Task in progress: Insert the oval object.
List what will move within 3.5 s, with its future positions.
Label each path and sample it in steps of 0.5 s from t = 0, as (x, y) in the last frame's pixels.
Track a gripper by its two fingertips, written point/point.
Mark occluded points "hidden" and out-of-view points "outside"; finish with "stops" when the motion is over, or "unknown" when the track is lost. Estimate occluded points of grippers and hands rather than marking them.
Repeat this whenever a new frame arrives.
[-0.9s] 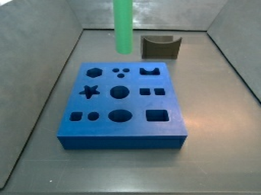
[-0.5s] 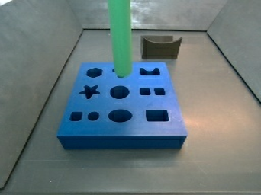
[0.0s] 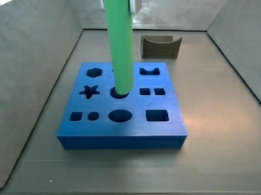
green oval peg: (121, 43) (115, 56) (105, 60) (103, 59) (105, 66) (112, 73) (117, 81) (119, 94)
gripper: (135, 8)/(107, 6) (128, 39)/(110, 31) (114, 48)/(104, 36) (107, 50)/(105, 35) (103, 61)/(110, 46) (113, 67)/(119, 52) (116, 74)/(123, 59) (119, 89)/(126, 74)

